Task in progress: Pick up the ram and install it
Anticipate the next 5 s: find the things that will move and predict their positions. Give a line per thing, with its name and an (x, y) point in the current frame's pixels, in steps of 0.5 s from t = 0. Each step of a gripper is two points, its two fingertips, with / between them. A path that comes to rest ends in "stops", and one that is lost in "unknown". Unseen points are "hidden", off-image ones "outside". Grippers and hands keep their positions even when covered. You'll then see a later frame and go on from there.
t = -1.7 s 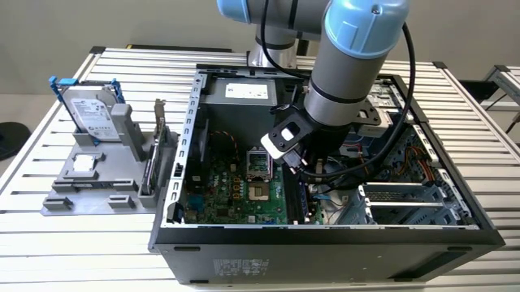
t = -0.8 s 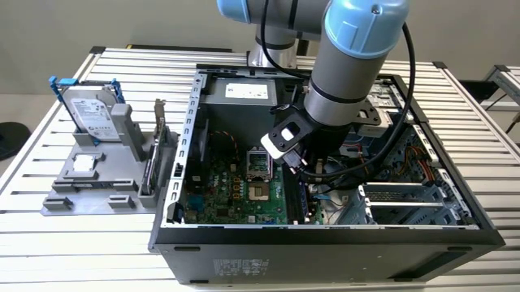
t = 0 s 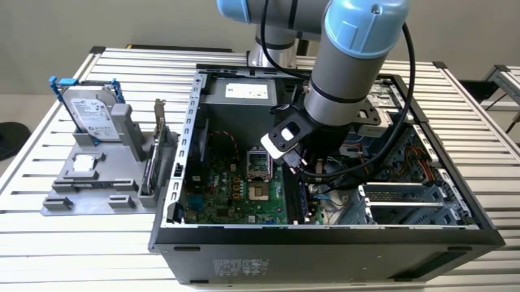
gripper: (302, 181)/(302, 181) (302, 181)/(302, 181) (302, 181)/(302, 181) (302, 181)/(302, 181) (302, 181)/(302, 181) (302, 181)/(302, 181) (302, 181)/(302, 181) (302, 180)/(302, 180) (303, 177)/(303, 177) (305, 171)/(305, 171) (308, 164)/(308, 164)

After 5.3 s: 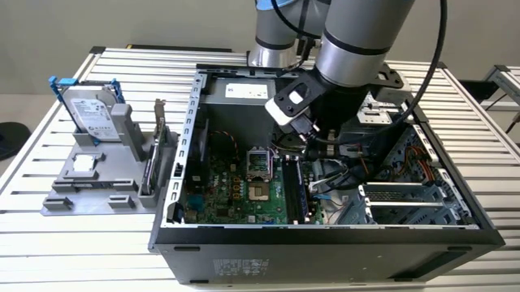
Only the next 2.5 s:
gripper: (309, 159)/(309, 159) (312, 151)/(312, 151) (315, 143)/(315, 143) (318, 136)/(318, 136) (319, 131)/(319, 131) (322, 122)/(322, 122)

